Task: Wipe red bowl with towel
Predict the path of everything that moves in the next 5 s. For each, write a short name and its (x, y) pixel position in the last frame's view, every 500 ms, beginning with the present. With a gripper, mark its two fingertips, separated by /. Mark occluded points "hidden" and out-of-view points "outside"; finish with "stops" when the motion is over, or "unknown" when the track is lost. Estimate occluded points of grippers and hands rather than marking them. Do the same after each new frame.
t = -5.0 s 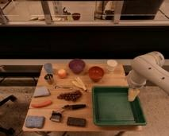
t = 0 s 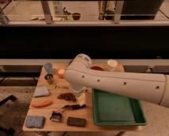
robot's right gripper: (81, 103)/(68, 86) (74, 103)/(61, 87) (67, 103)/(54, 87) (63, 103)/(49, 88) (60, 102)/(46, 87) (53, 102)/(40, 88) (50, 101)/(37, 88) (49, 103)/(36, 91) (48, 105)/(36, 92) (47, 105)/(35, 93) (44, 102)/(32, 90)

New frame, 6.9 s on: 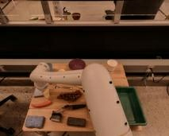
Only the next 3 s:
light gray folded towel: (41, 92) (41, 92) (41, 92) (42, 90) (43, 87) (43, 85) (44, 83)
robot's right gripper: (45, 97)/(34, 86) (45, 97)/(34, 86) (45, 97)/(34, 87) (43, 94)/(39, 90) (41, 91)/(40, 90) (40, 87)/(39, 86) (49, 86)/(46, 83)

